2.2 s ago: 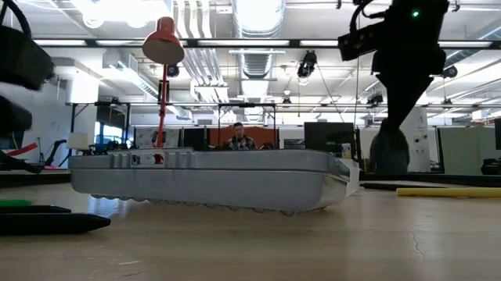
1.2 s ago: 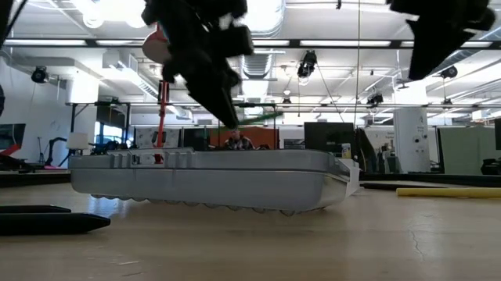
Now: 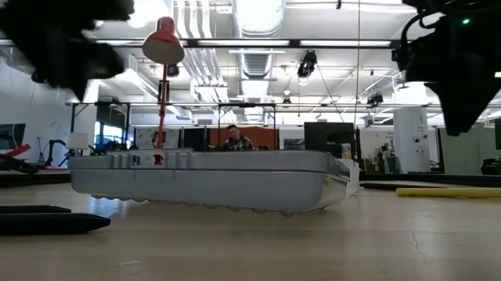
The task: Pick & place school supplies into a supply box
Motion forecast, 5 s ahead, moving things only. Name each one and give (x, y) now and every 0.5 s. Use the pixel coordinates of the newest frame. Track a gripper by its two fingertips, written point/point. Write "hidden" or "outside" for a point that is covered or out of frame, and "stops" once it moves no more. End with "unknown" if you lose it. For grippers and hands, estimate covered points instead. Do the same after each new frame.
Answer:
black pen: (403, 187) (403, 187) (403, 187) (403, 187) (403, 187) (403, 187) (401, 187) (341, 147) hidden hidden hidden
robot's left gripper: (84, 103)/(63, 91) outside (4, 119)/outside (3, 120)/outside (4, 121)/outside (19, 127)/outside (20, 127)/outside (19, 127)/outside (18, 127)/outside (10, 132)/outside outside
robot's right gripper: (455, 135)/(464, 132) (429, 158)/(437, 155) (426, 189)/(436, 186) (410, 177)/(418, 175) (405, 175)/(412, 174) (403, 186)/(409, 185) (405, 198)/(407, 197) (350, 136)/(351, 137) (286, 159)/(289, 160) (294, 111)/(305, 113) (336, 95)/(348, 91)

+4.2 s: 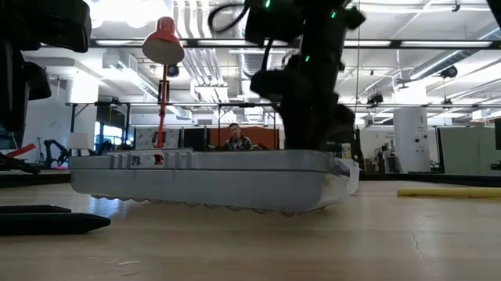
translucent plastic supply box with hinged lid: (214, 180) (214, 180) (214, 180) (214, 180) (214, 180) (214, 180) (214, 180) (214, 180) (214, 180) (196, 189) (196, 189)
black pen: (25, 210) (25, 210) (25, 211) hidden (189, 94) hidden hidden hidden hidden hidden hidden
yellow marker: (452, 192) (452, 192) (452, 192) (452, 192) (452, 192) (452, 192) (452, 192) (452, 192) (454, 193) (366, 116) hidden
robot's left gripper: (12, 127)/outside outside outside outside (158, 90)/(157, 90) (263, 114)/(262, 114) (262, 131)/(256, 130) (203, 51)/(197, 36) (59, 68)/(45, 44) outside outside
robot's right gripper: (294, 163)/(301, 164) (317, 92)/(328, 91) (341, 100)/(352, 96) (361, 82)/(369, 77) (376, 69)/(385, 68) (417, 98)/(427, 97) (469, 140)/(459, 139) (470, 196)/(454, 187) (465, 213)/(460, 211) (357, 123)/(357, 123) (263, 136)/(267, 139)

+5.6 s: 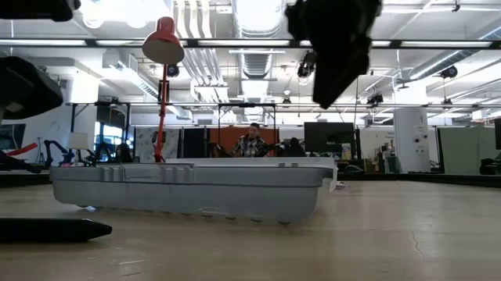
black pen: (43, 230) (38, 228) (31, 195) (82, 88) (236, 119) hidden hidden hidden hidden hidden hidden
pink pen: (312, 185) (312, 185) (312, 185) (312, 185) (312, 185) (312, 185) (312, 185) (302, 177) (286, 164) (269, 150) hidden
robot's left gripper: outside (40, 227)/(4, 238) outside (122, 85)/(121, 85) (248, 122)/(245, 121) (190, 71)/(180, 57) (19, 46)/outside outside outside outside outside
robot's right gripper: (316, 105)/(323, 110) (363, 120)/(368, 123) (376, 123)/(382, 124) (375, 118)/(383, 119) (381, 122)/(390, 124) (370, 139)/(380, 142) (321, 169)/(329, 167) (320, 197)/(328, 193) (320, 194)/(320, 194) (273, 127)/(273, 128) (272, 144)/(279, 149)

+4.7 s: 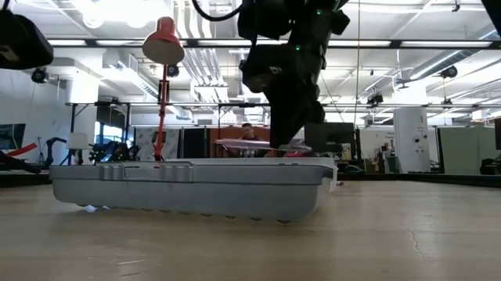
black pen: hidden hidden hidden (24, 192) (107, 99) hidden hidden hidden hidden hidden hidden
orange-brown pen: (315, 183) (315, 183) (315, 183) (315, 183) (315, 183) (315, 183) (315, 183) hidden hidden hidden (285, 131)
robot's left gripper: outside outside outside outside (103, 103)/(102, 103) (235, 117)/(233, 116) (181, 74)/(175, 63) (144, 27)/(140, 7) (140, 27)/(136, 6) (136, 34)/(131, 15) (73, 54)/(56, 35)
robot's right gripper: (274, 146)/(276, 147) (268, 124)/(279, 131) (276, 120)/(287, 126) (297, 92)/(307, 92) (322, 68)/(333, 69) (330, 79)/(342, 80) (327, 116)/(339, 118) (328, 177)/(338, 175) (319, 188)/(328, 187) (326, 189)/(326, 189) (286, 122)/(286, 122)

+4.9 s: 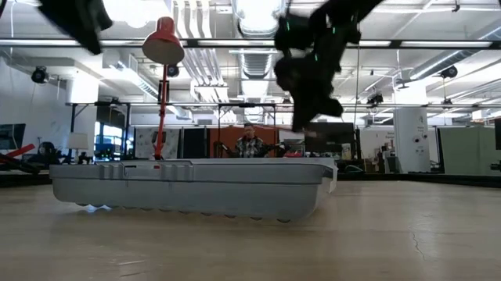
translucent plastic supply box with hinged lid: (196, 188) (196, 188) (196, 188) (196, 188) (196, 188) (205, 187) (222, 157) (240, 147) (257, 142) (265, 145) (259, 162)
orange-brown pen: (290, 130) (267, 134) hidden hidden hidden hidden hidden hidden hidden hidden hidden
robot's left gripper: (99, 48)/(87, 31) outside (2, 125)/outside (40, 137)/(4, 119) (3, 170)/outside (116, 213)/(109, 212) (140, 162)/(135, 155) (185, 73)/(185, 68) (204, 69)/(207, 65) (222, 63)/(227, 59) (260, 97)/(270, 94)
robot's right gripper: (297, 133)/(297, 133) (275, 136)/(277, 138) (284, 137)/(287, 140) (308, 132)/(313, 134) (292, 154)/(296, 155) (299, 181)/(302, 181) (304, 180)/(307, 180) (309, 179)/(311, 180) (319, 175)/(319, 177) (324, 152)/(323, 154) (340, 123)/(339, 125)

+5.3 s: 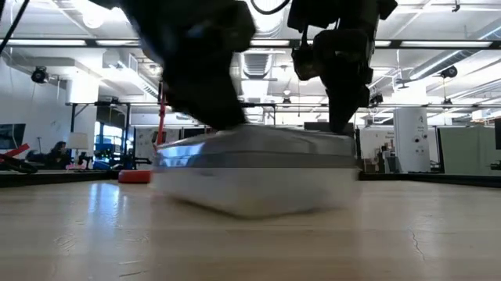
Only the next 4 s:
translucent plastic supply box with hinged lid: (255, 170) (192, 169) (187, 169) (178, 169) (168, 169) (173, 169) (180, 169) stops
robot's left gripper: (241, 145)/(247, 139) (172, 79)/(178, 73) (82, 144)/(90, 143) (116, 184)/(125, 181) (170, 105)/(178, 101) (179, 151)/(187, 150) (205, 22)/(209, 13) (177, 14)/outside outside
robot's right gripper: (334, 131)/(335, 133) (301, 128)/(304, 132) (256, 154)/(260, 157) (260, 153)/(263, 158) (256, 164)/(258, 166) (248, 179)/(251, 181) (311, 113)/(310, 114) outside outside/(388, 0)

